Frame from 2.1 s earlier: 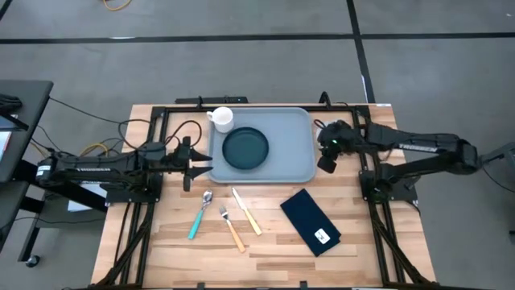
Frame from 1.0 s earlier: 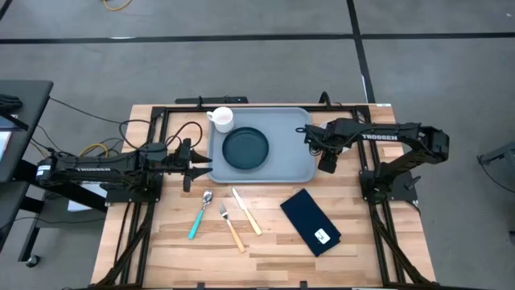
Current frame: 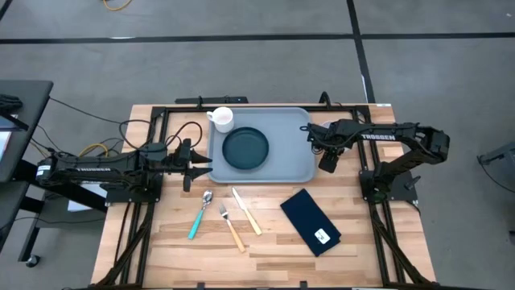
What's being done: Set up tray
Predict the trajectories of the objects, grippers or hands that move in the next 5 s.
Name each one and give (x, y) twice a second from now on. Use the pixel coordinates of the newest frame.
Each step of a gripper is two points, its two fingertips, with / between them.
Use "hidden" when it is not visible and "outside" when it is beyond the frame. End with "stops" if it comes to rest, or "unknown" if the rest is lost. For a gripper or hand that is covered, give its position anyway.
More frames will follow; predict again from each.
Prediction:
white bowl: (336, 138) (338, 138) (331, 134) (321, 129) (300, 128) (271, 131) (249, 133) (246, 134) (244, 132) (243, 132) (243, 137)
robot's left gripper: (213, 161)/(213, 168) (213, 161)/(213, 169) (212, 162)/(213, 169) (213, 161)/(213, 169) (210, 154)/(211, 162) (194, 151)/(195, 159) (197, 159)/(197, 167) stops
robot's right gripper: (330, 157)/(333, 150) (331, 153)/(331, 153) (336, 155)/(336, 154) (323, 143)/(323, 143) (287, 147)/(287, 147) (267, 149)/(267, 149) (260, 154)/(260, 154) (252, 154)/(252, 154) (250, 152)/(250, 152) (248, 149)/(248, 149) (254, 156)/(254, 156)

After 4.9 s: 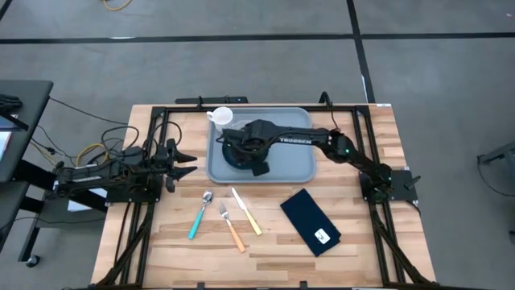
robot's right gripper: (251, 156)/(251, 155) (251, 156)/(251, 156) (250, 159)/(250, 159) (250, 160)/(249, 159) (250, 160)/(249, 159) (250, 160)/(249, 157) (251, 159)/(250, 155) (254, 160)/(252, 155) (269, 168)/(268, 163) (295, 182)/(295, 176) (319, 227)/(317, 221)

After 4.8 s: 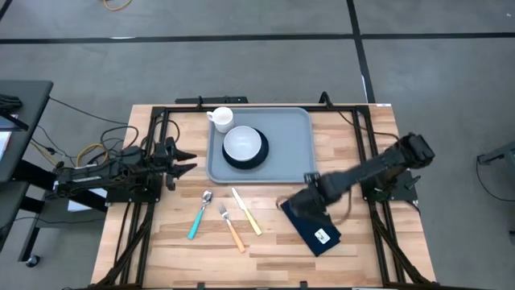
dark blue folded napkin: (311, 222) (311, 222) (311, 222) (310, 221) (308, 217) (305, 209) (302, 195) (300, 171) (303, 129) (302, 100) (289, 110)
robot's left gripper: (197, 157)/(197, 164) (197, 157)/(197, 164) (197, 159)/(197, 167) (197, 160)/(197, 168) (197, 161)/(197, 169) (197, 161)/(197, 169) (198, 162)/(197, 170) (198, 162)/(197, 170) (198, 163)/(197, 171) (198, 164)/(197, 171) (200, 168)/(199, 175)
robot's right gripper: (313, 208)/(311, 202) (326, 243)/(324, 237) (325, 252)/(323, 247) (322, 252)/(320, 247) (319, 240)/(319, 239) (320, 225)/(320, 225) (313, 202)/(313, 202) (307, 171)/(307, 171) (311, 127)/(311, 127) (306, 80)/(306, 80) (293, 122)/(293, 122)

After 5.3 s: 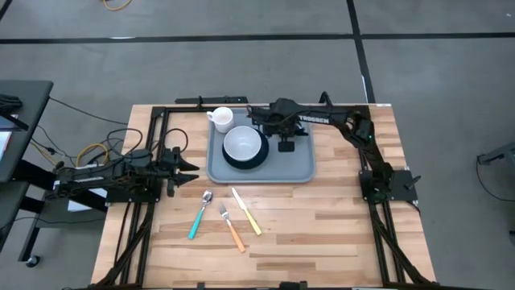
dark blue folded napkin: (286, 120) (288, 128) (288, 136) (287, 139) stops
robot's left gripper: (200, 169)/(199, 176) (200, 171)/(199, 178) (200, 171)/(199, 178) (200, 171)/(199, 178) (200, 171)/(199, 178) (199, 171)/(199, 178) (199, 171)/(199, 178) (199, 172)/(199, 179) (199, 172)/(199, 179) (199, 168)/(199, 175) (197, 155)/(199, 159)
robot's right gripper: (289, 131)/(289, 131) (290, 143)/(290, 143) (288, 152)/(288, 152) (285, 156)/(285, 156) (284, 159)/(284, 153) (286, 162)/(286, 151) (290, 155)/(290, 143) (292, 154)/(292, 144) (297, 152)/(299, 141) (295, 144)/(302, 134) (281, 160)/(283, 148)

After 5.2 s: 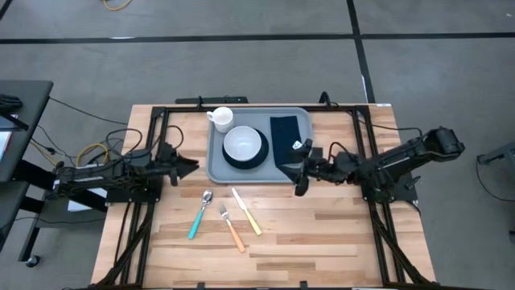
spoon with turquoise handle: (200, 214) (200, 214) (200, 214) (200, 214) (200, 214) (200, 214) (200, 214) (200, 214) (200, 214) (202, 211) (207, 204)
robot's left gripper: (199, 162)/(200, 166) (198, 185)/(199, 188) (201, 200)/(203, 202) (197, 209)/(202, 213) (195, 215)/(201, 219) (196, 221)/(203, 225) (195, 221)/(201, 225) (194, 222)/(200, 226) (196, 222)/(198, 223) (195, 218)/(197, 219) (193, 201)/(195, 203)
robot's right gripper: (276, 166)/(278, 153) (273, 167)/(276, 154) (274, 166)/(278, 153) (281, 158)/(285, 144) (283, 158)/(286, 144) (282, 159)/(286, 145) (282, 159)/(286, 145) (282, 159)/(286, 145) (282, 159)/(286, 145) (282, 159)/(286, 145) (279, 166)/(280, 151)

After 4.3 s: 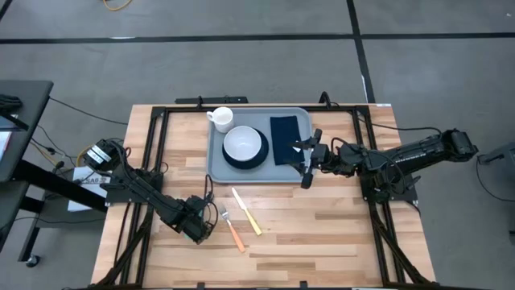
spoon with turquoise handle: (200, 214) (205, 207) (209, 199) (212, 194) (213, 193) stops
robot's left gripper: (195, 221)/(197, 223) (191, 208)/(194, 209) (196, 200)/(198, 203) (197, 200)/(198, 202) (198, 196)/(200, 199) stops
robot's right gripper: (282, 159)/(286, 145) (282, 159)/(286, 145) (264, 176)/(263, 163) (244, 179)/(244, 169) (230, 187)/(230, 178) (227, 184)/(228, 177) stops

